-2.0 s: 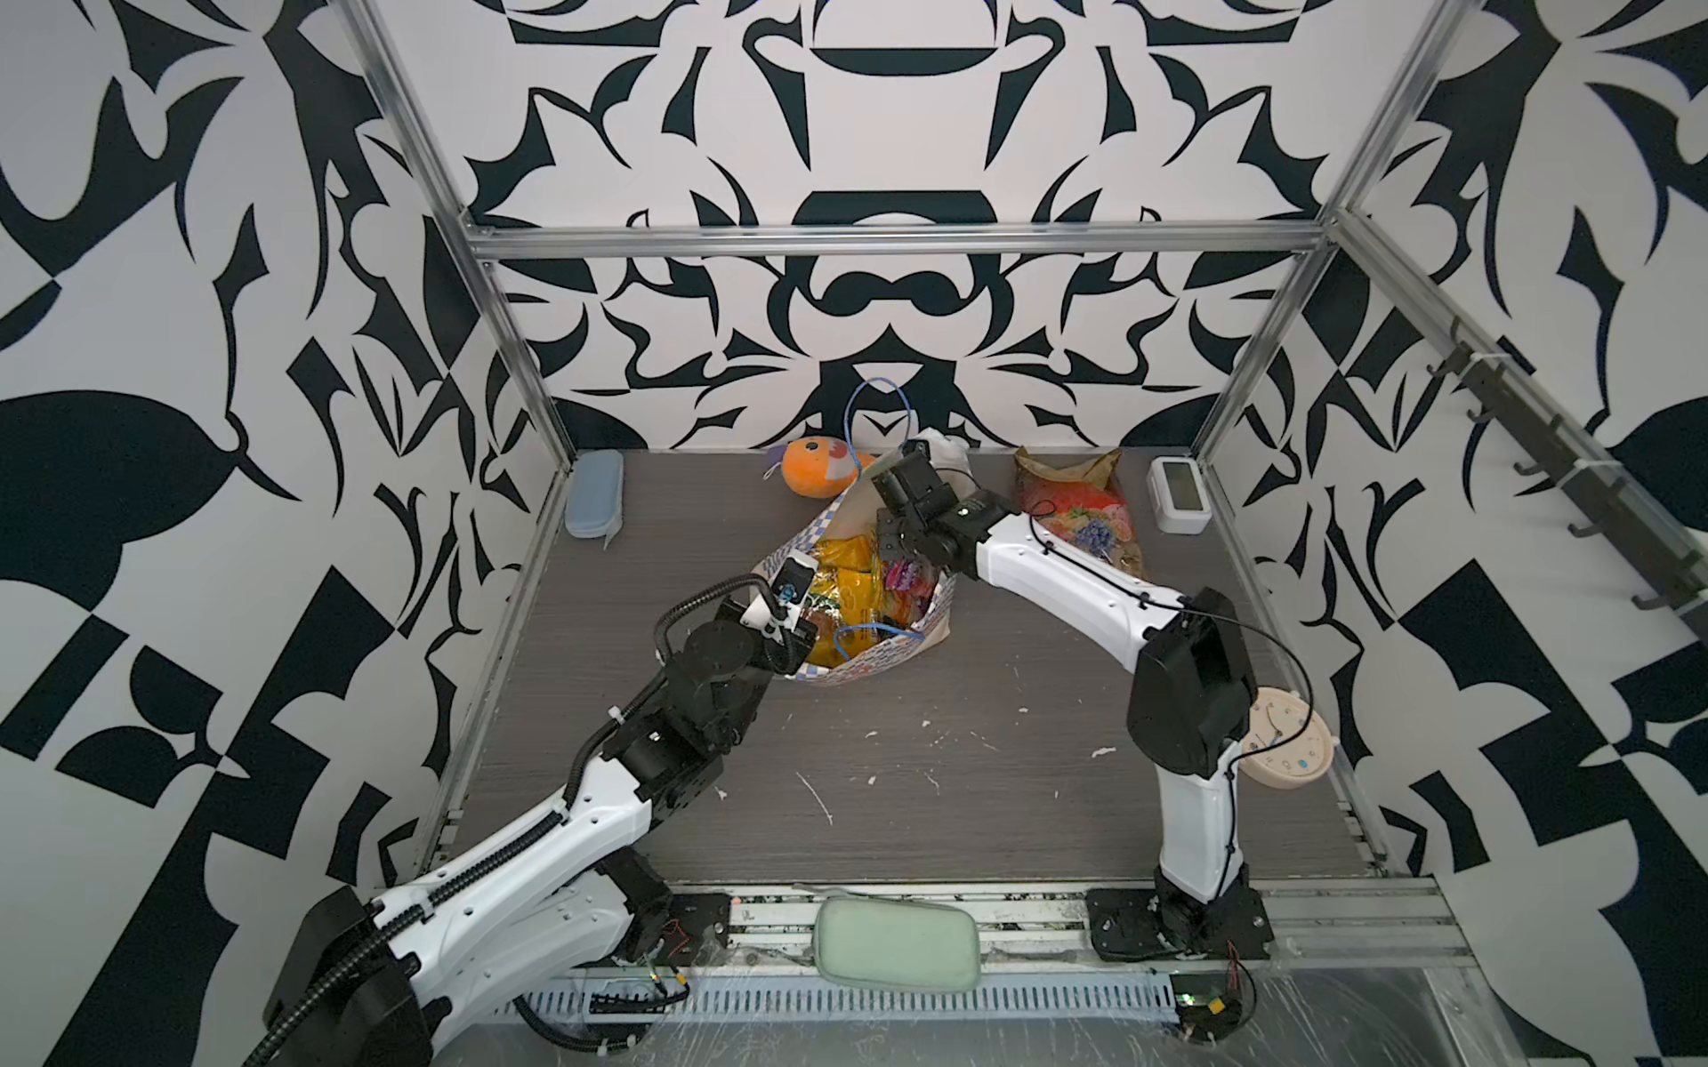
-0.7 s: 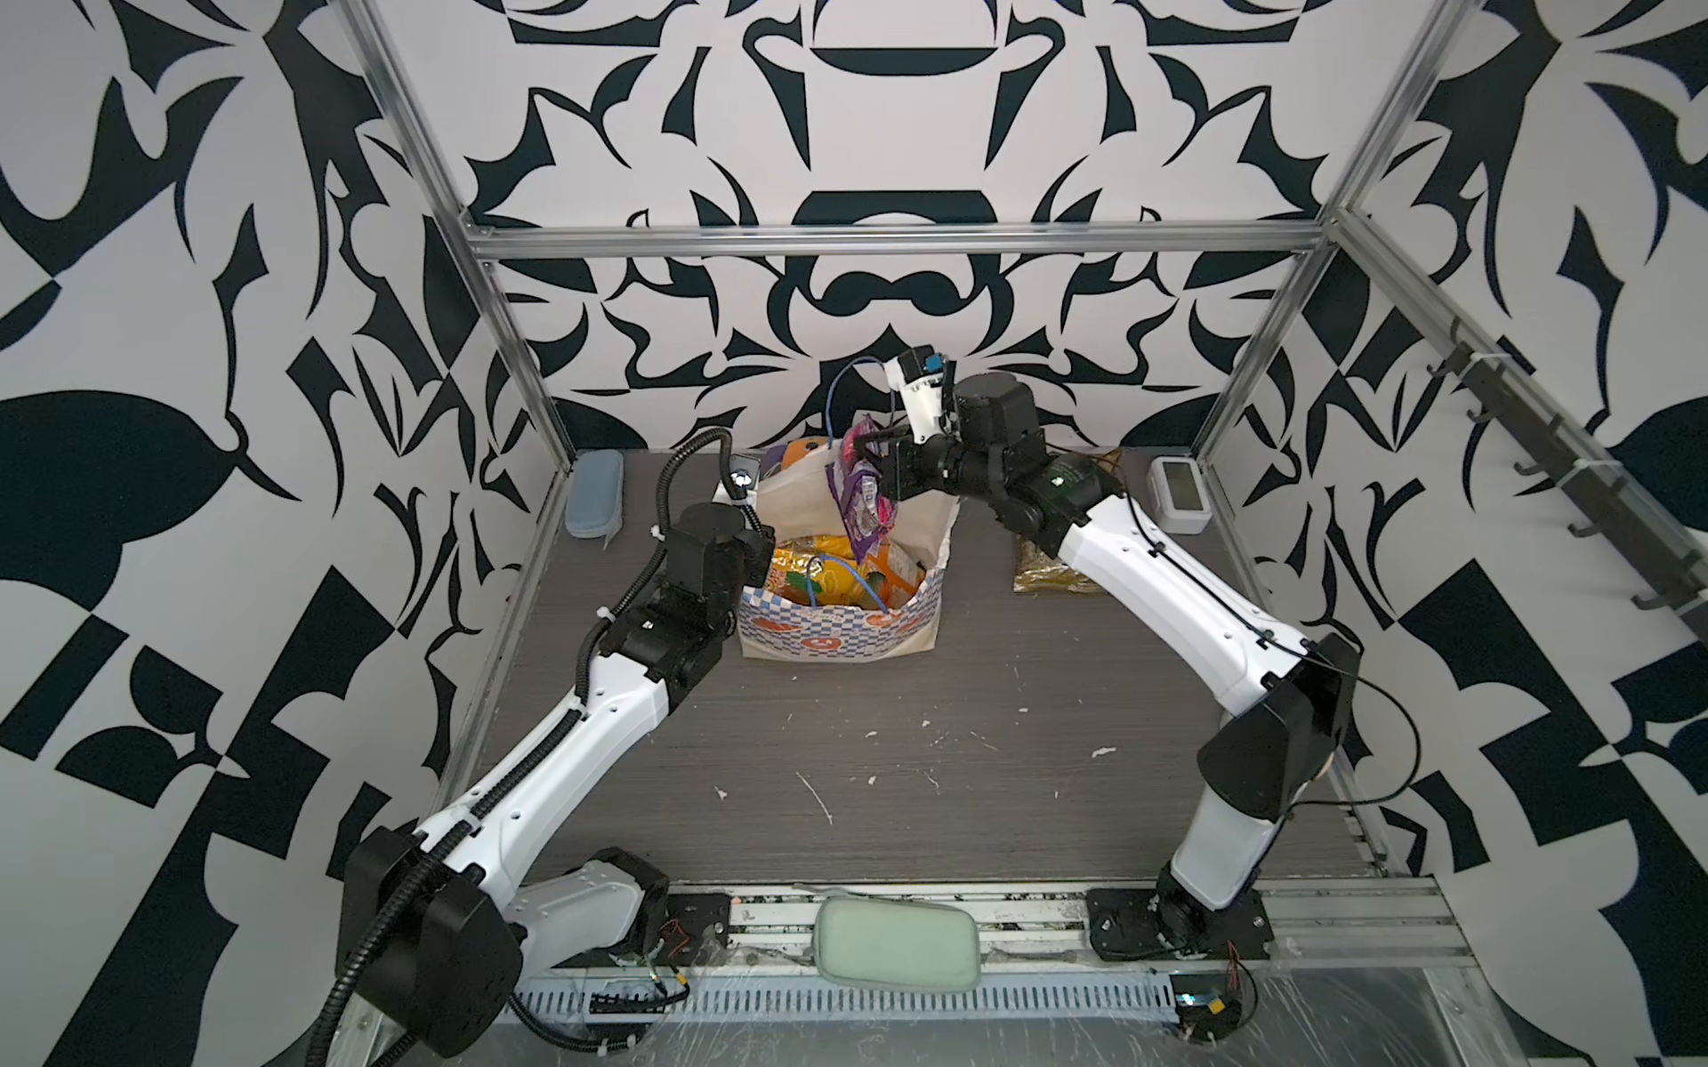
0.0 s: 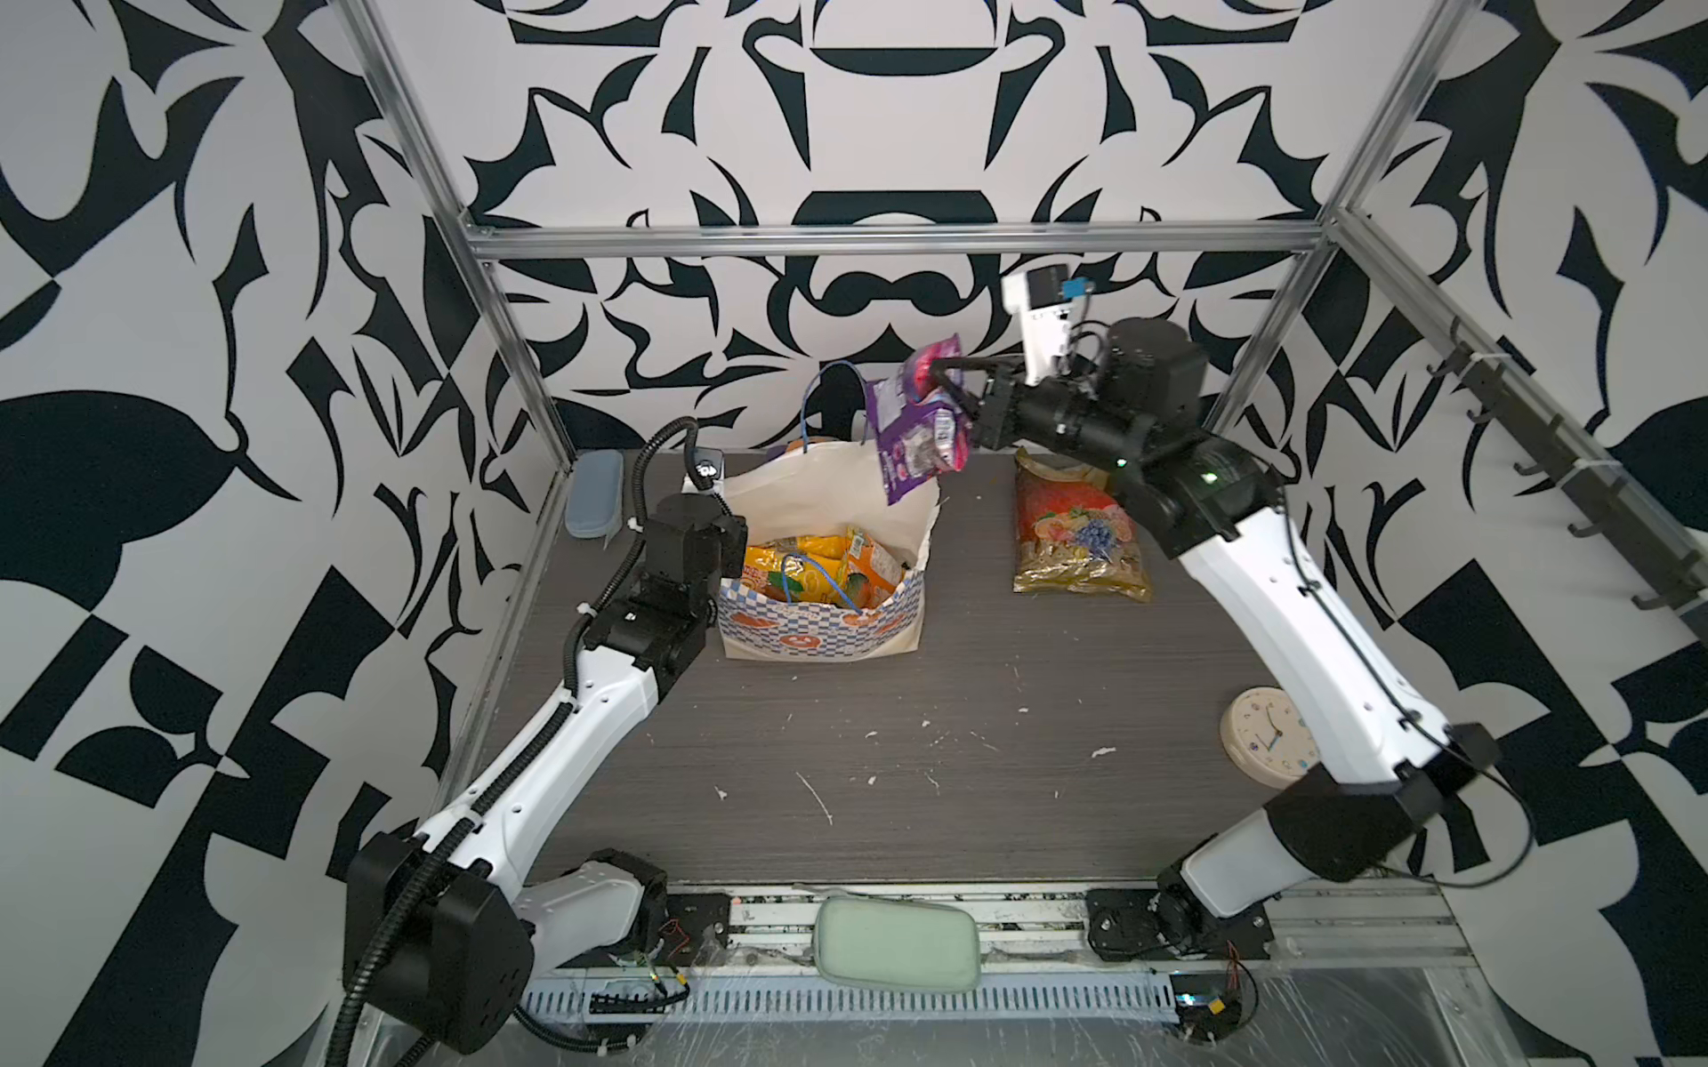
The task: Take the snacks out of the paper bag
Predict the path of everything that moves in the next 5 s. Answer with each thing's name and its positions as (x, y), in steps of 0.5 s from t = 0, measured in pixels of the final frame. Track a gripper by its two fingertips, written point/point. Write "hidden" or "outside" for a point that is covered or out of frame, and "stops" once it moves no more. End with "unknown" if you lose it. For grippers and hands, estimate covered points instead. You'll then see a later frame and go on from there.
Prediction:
purple Fox's candy packet: (915, 421) (1163, 501) (1212, 605) (1208, 621) (1206, 627) (1208, 627) (1212, 630) (1218, 627) (1223, 622) (1220, 618) (1208, 608)
right gripper: (931, 365)/(931, 376) (1152, 469)/(1158, 480) (1206, 555)/(1214, 563) (1189, 566)/(1197, 574) (1176, 551)/(1194, 571) (1183, 542)/(1201, 566) (1160, 585)/(1176, 604) (1146, 584)/(1162, 603) (1177, 562)/(1190, 579) (1213, 573)/(1221, 584) (1202, 572)/(1210, 582)

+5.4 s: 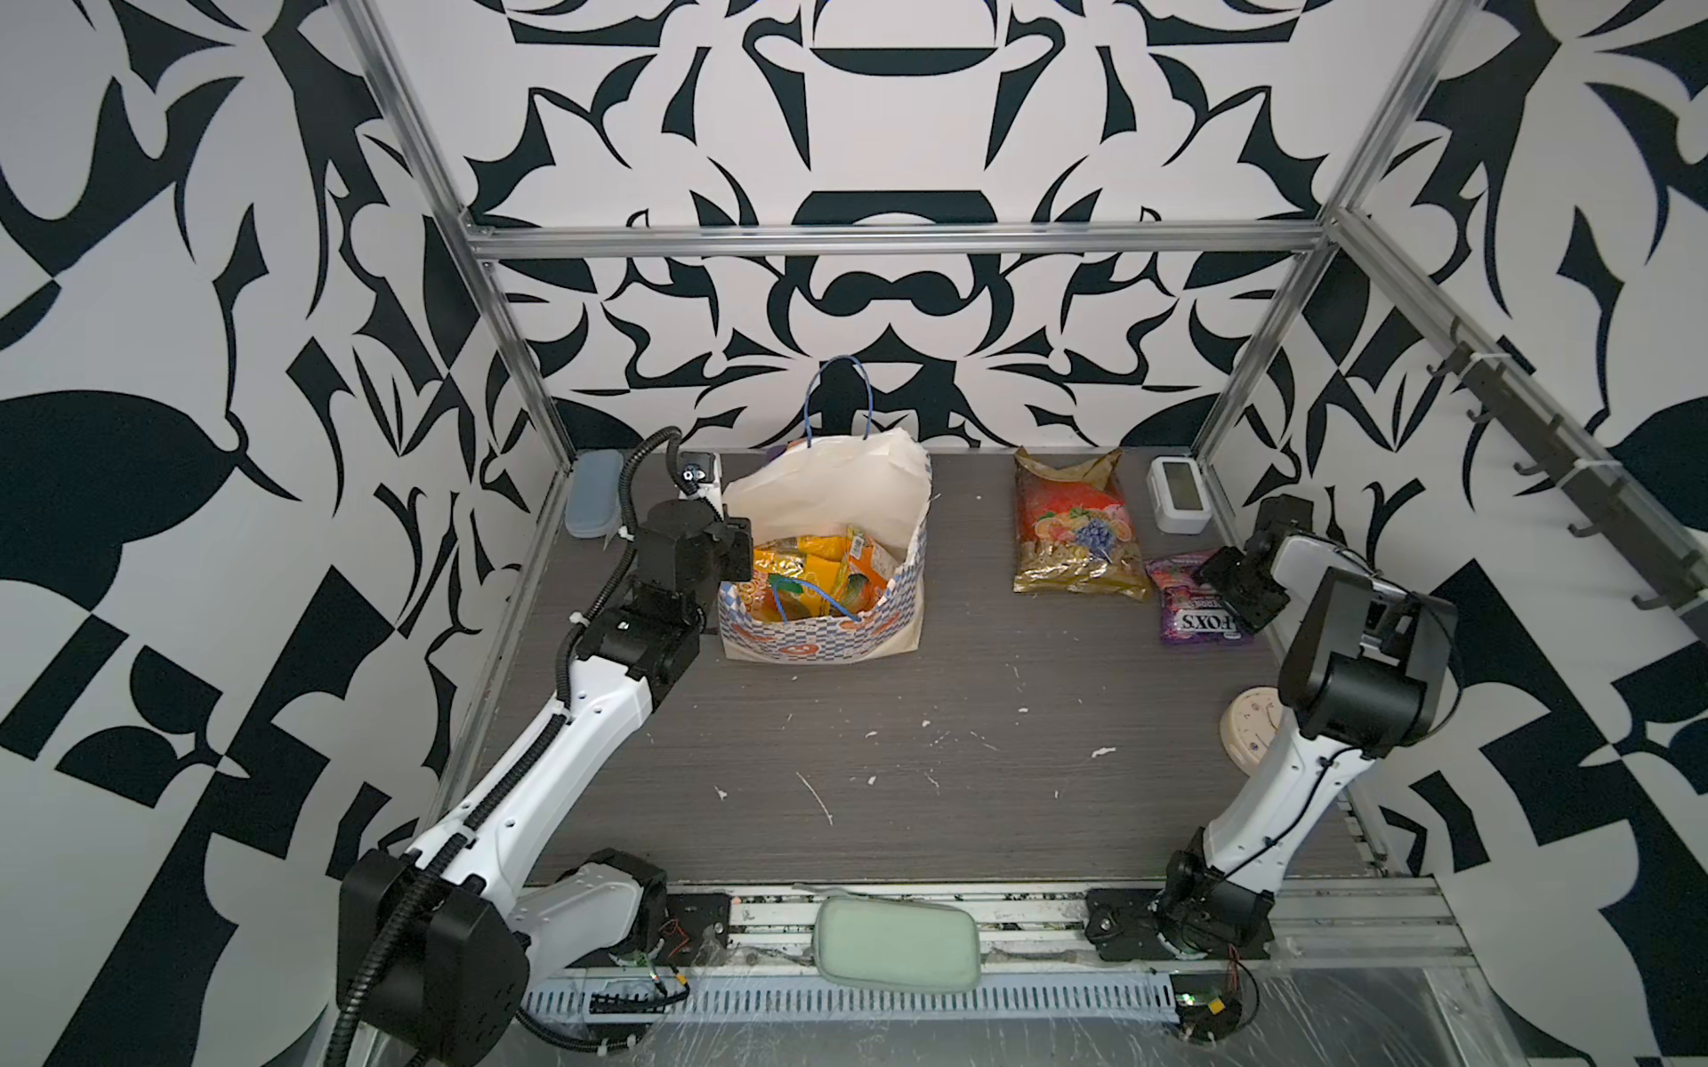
patterned paper bag: (825, 550) (825, 549) (825, 548) (825, 545) (823, 533) (807, 496) (814, 522) stops
multicoloured Fox's candy packet: (873, 566) (873, 566) (873, 566) (871, 564) (865, 552) (851, 514) (861, 539) stops
yellow snack packet: (803, 576) (803, 576) (803, 576) (804, 574) (805, 559) (790, 517) (796, 548) stops
left gripper: (739, 544)/(747, 550) (740, 543)/(748, 549) (741, 542)/(749, 548) (745, 536)/(753, 542) (749, 511)/(757, 516) (737, 468)/(745, 474) (732, 525)/(740, 518) (719, 467)/(735, 429) (747, 431)/(773, 402) (762, 447)/(787, 425) (756, 448)/(775, 432)
right gripper: (1193, 571)/(1201, 582) (1114, 546)/(1122, 561) (992, 510)/(1000, 532) (907, 482)/(915, 508) (883, 463)/(889, 483) (876, 431)/(882, 447) (890, 477)/(898, 491) (896, 479)/(904, 498) (894, 463)/(914, 503) (916, 459)/(945, 512) (918, 459)/(947, 512)

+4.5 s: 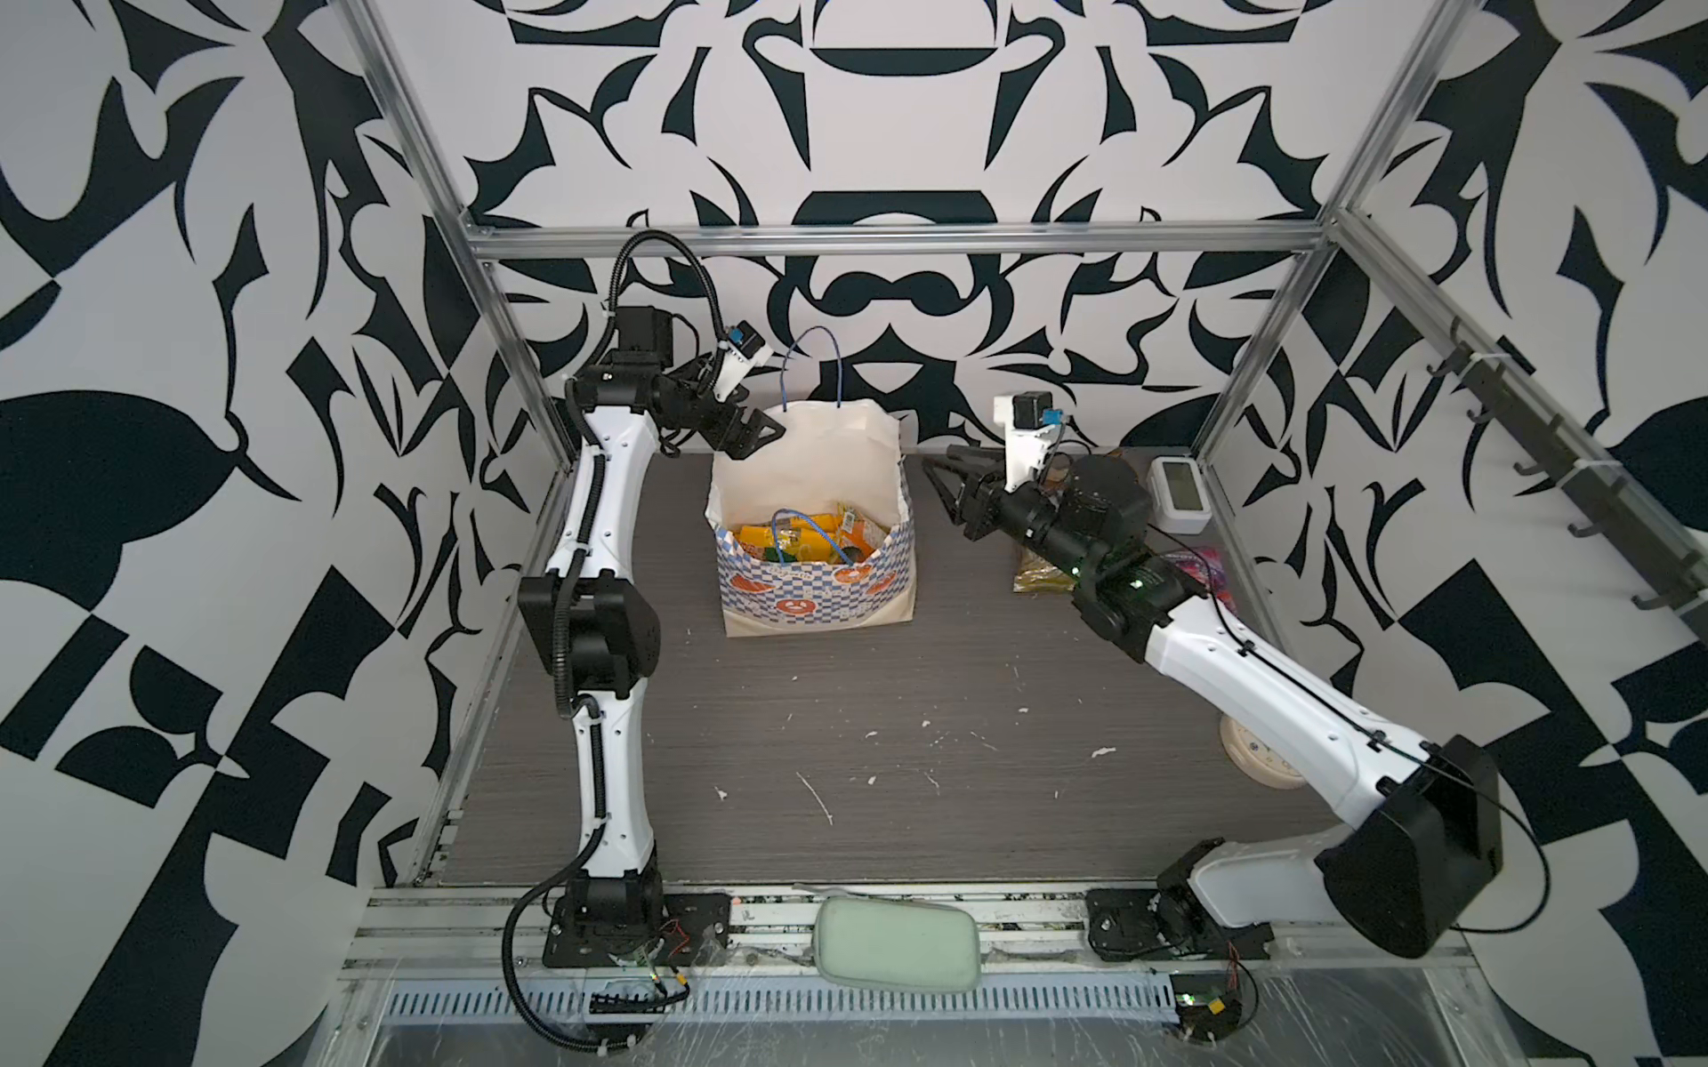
patterned paper bag: (814, 523) (814, 525) (816, 528) (842, 566) (894, 614) (905, 624) (895, 615) (837, 554) (832, 561) (831, 583) (833, 590)
multicoloured Fox's candy packet: (862, 539) (862, 539) (862, 542) hidden (950, 654) (957, 651) (949, 639) (874, 568) (860, 564) (866, 568) (865, 547)
yellow snack packet: (793, 547) (793, 547) (795, 553) (825, 599) (872, 649) (885, 656) (877, 635) (808, 567) (802, 580) (804, 600) (806, 607)
green snack packet: hidden hidden hidden hidden hidden hidden hidden (830, 552) hidden (859, 590) (869, 590)
left gripper: (763, 448)/(787, 427) (755, 448)/(774, 432) (771, 457)/(787, 444) (808, 512)/(818, 504) (846, 581)/(854, 576) (854, 594)/(862, 589) (838, 579)/(846, 573) (803, 503)/(811, 497) (788, 537)/(796, 531) (789, 554)/(797, 549) (794, 558)/(802, 552)
right gripper: (918, 459)/(947, 512) (918, 459)/(947, 512) (904, 487)/(935, 534) (885, 547)/(912, 588) (900, 591)/(922, 627) (903, 602)/(922, 632) (895, 591)/(907, 621) (839, 522)/(850, 549) (822, 520)/(833, 547) (835, 521)/(843, 542) (848, 498)/(854, 511)

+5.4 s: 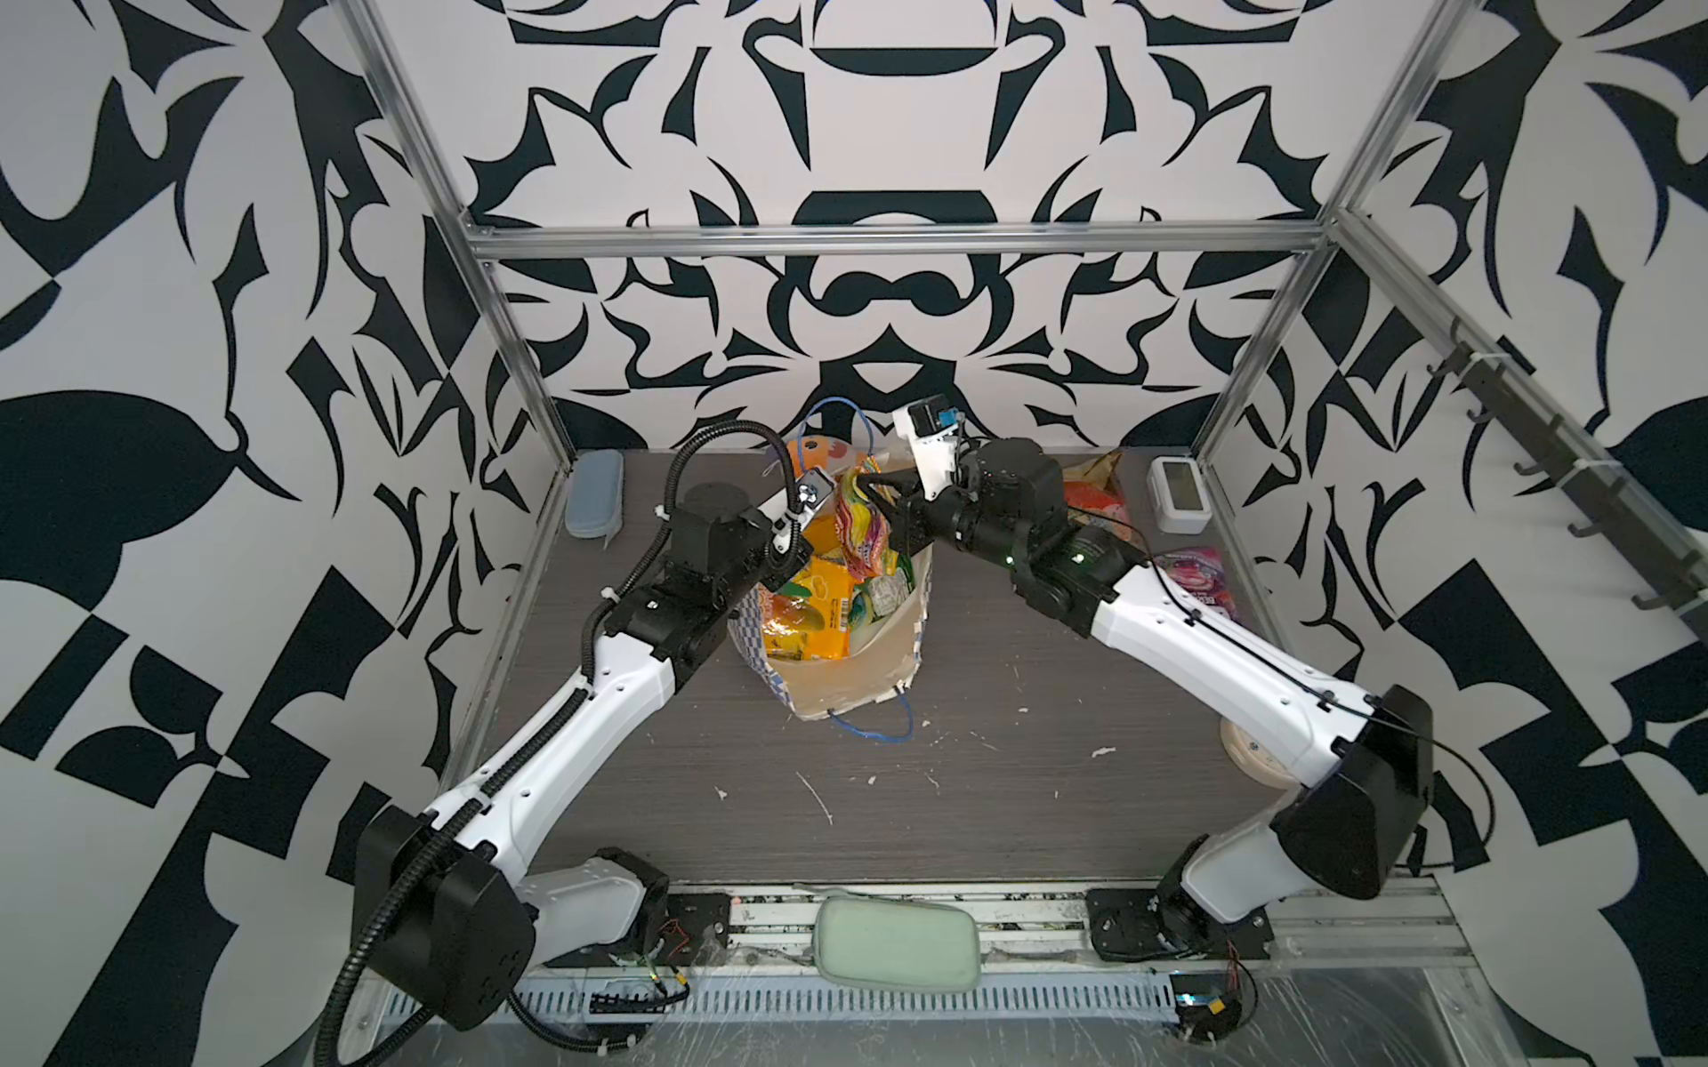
multicoloured Fox's candy packet: (862, 528) (973, 525) (1062, 562) (1042, 638) (1038, 633) (1037, 629) (1051, 648) (1057, 656) (1057, 658) (1073, 652) (1089, 646)
right gripper: (857, 477)/(862, 485) (977, 478)/(981, 488) (1074, 508)/(1077, 518) (1042, 583)/(1047, 594) (1033, 584)/(1038, 595) (1045, 586)/(1050, 597) (1078, 588)/(1085, 607) (1031, 598)/(1041, 623) (1017, 642)/(1028, 662) (1035, 646)/(1046, 664) (1043, 620)/(1056, 643)

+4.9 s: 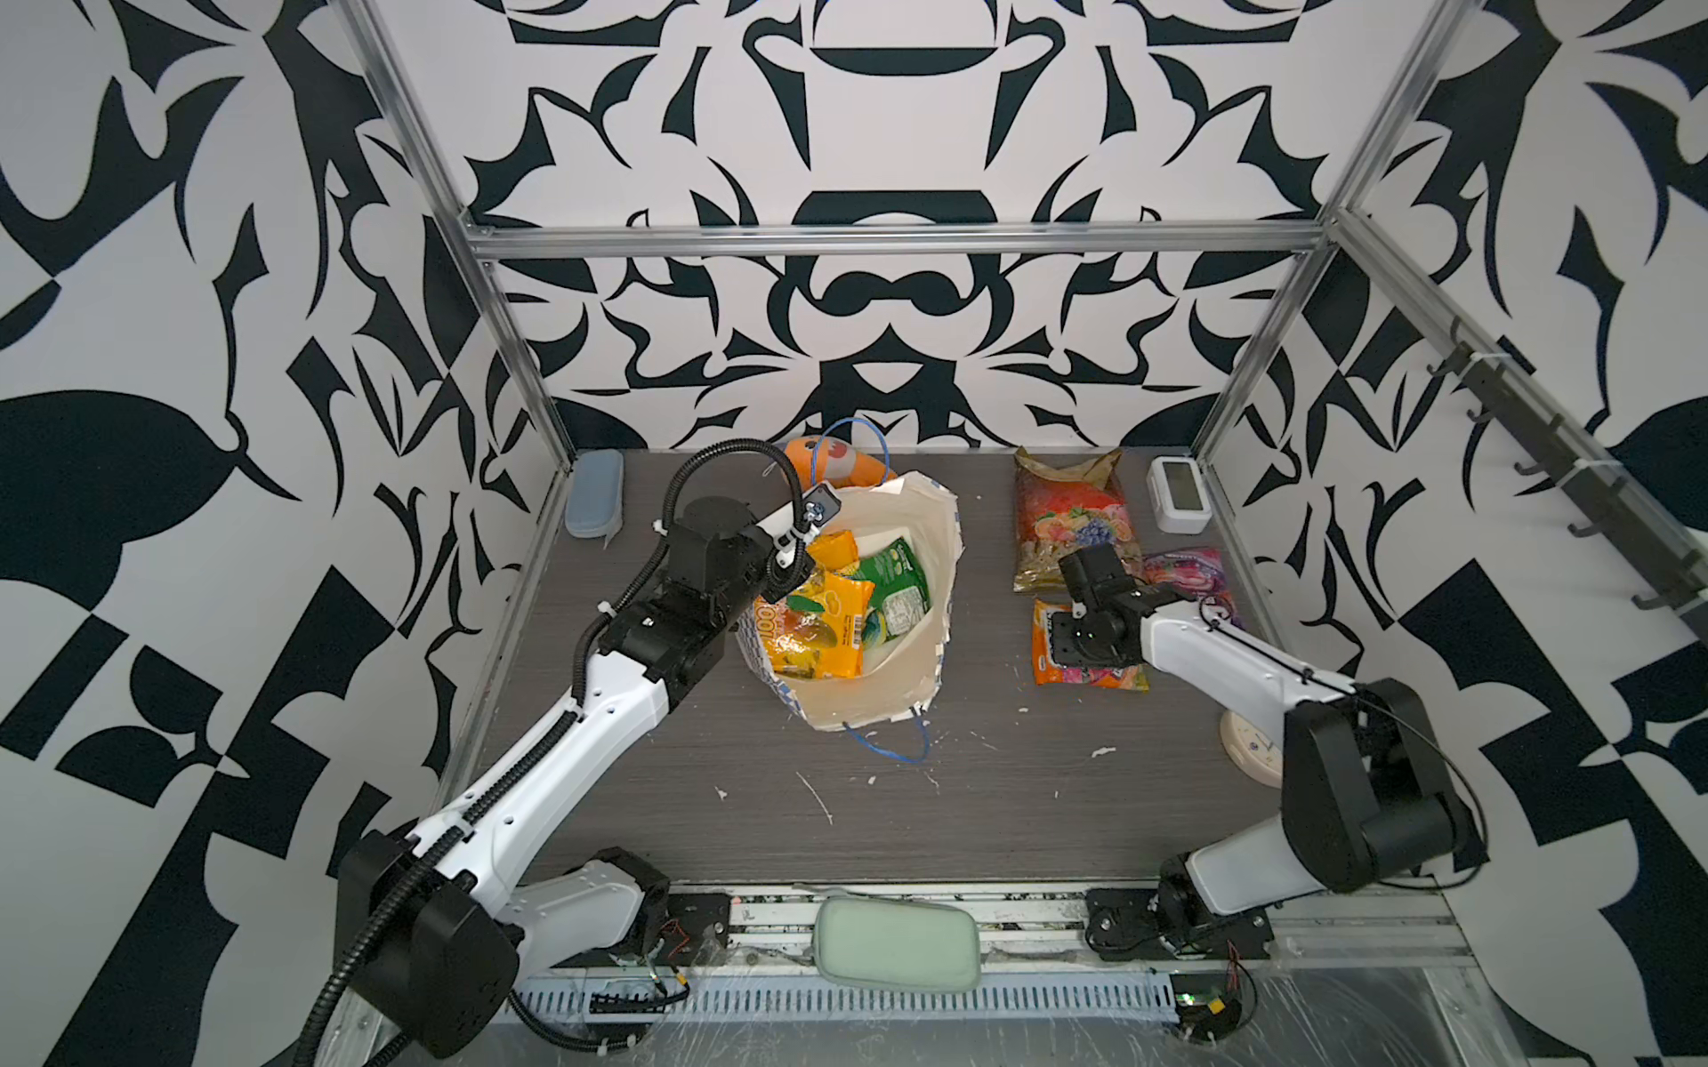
right gripper: (1051, 640)/(1062, 659) (1011, 539)/(1033, 582) (854, 582)/(875, 624) (854, 569)/(872, 608) (854, 557)/(868, 592) (852, 550)/(863, 582) (840, 556)/(855, 588) (832, 559)/(850, 591) (834, 568)/(848, 599) stops

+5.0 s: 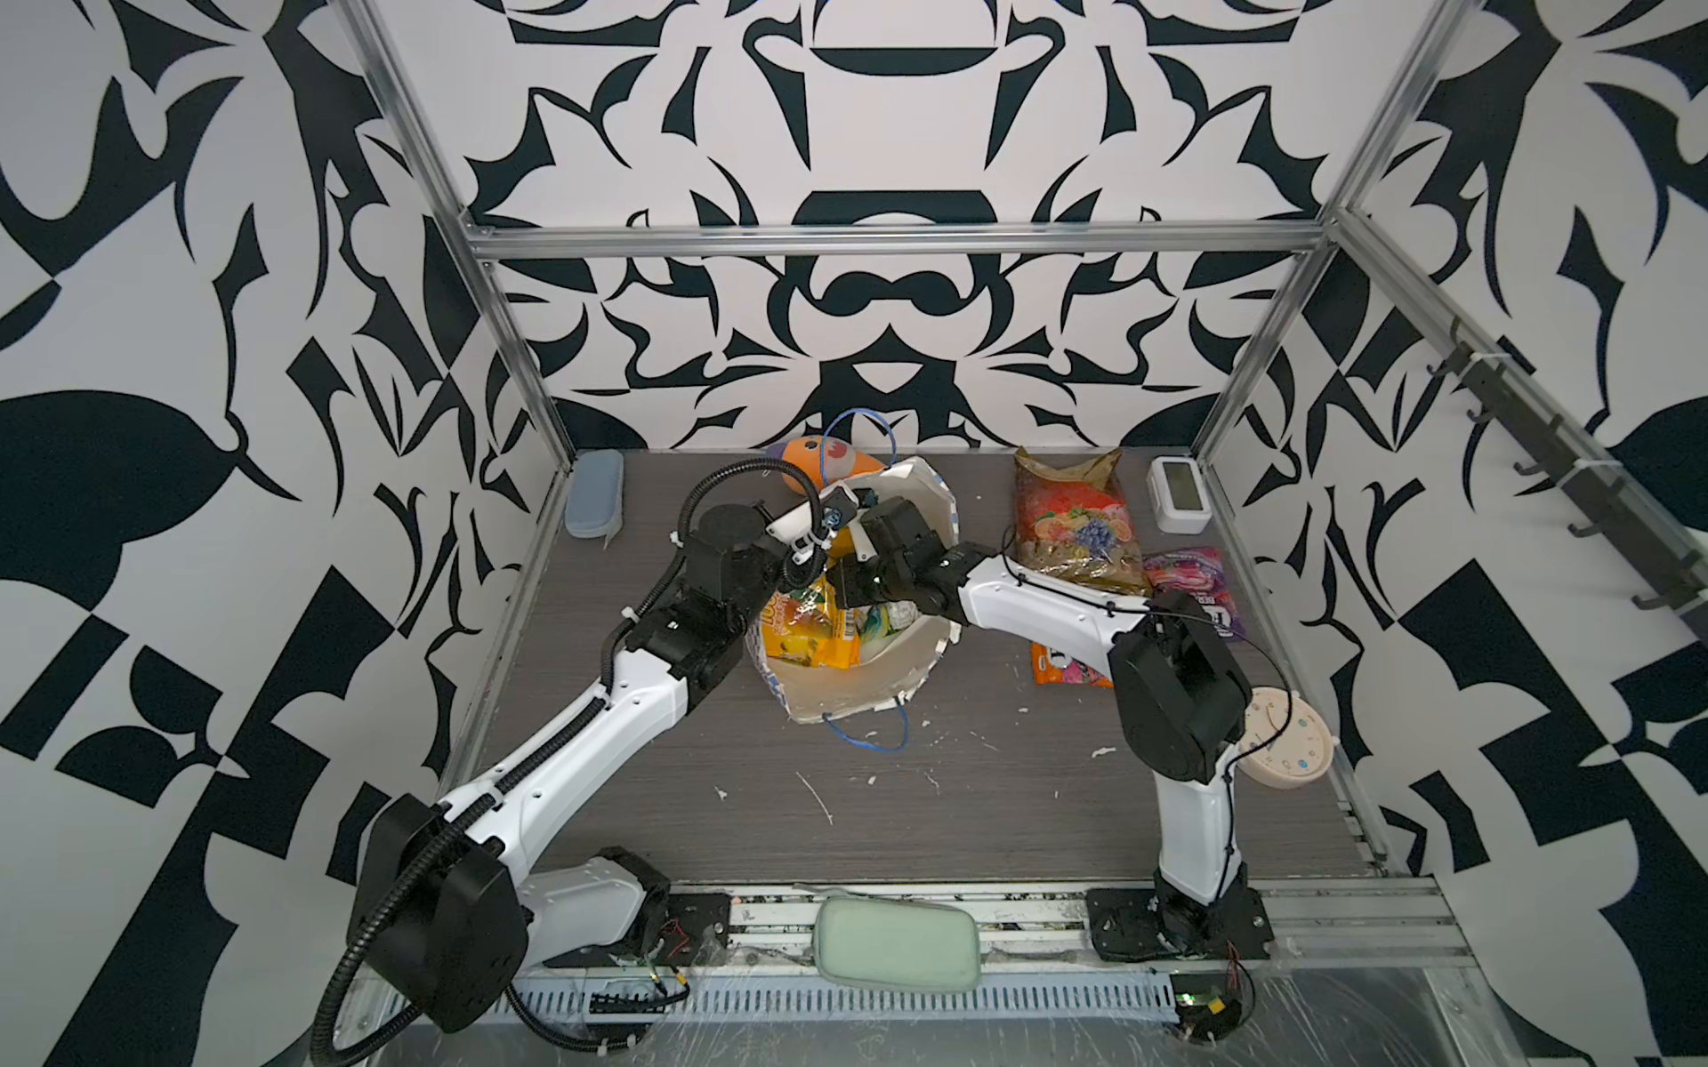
yellow snack packet: (811, 624) (819, 624) (833, 627) (865, 638) (864, 638) (862, 638) (843, 624) (853, 631) (864, 623) (862, 622) (833, 611)
green snack packet: (883, 608) (894, 613) (903, 611) (905, 592) (904, 593) (899, 598) (886, 582) (889, 585) (894, 572) (894, 568) (873, 555)
right gripper: (830, 574)/(846, 603) (827, 574)/(840, 598) (829, 567)/(840, 588) (846, 538)/(860, 564) (846, 547)/(864, 583) (849, 603)/(873, 646) (814, 656)/(846, 704) (867, 622)/(880, 656) (879, 597)/(890, 631) (870, 590)/(881, 624) (841, 579)/(857, 608)

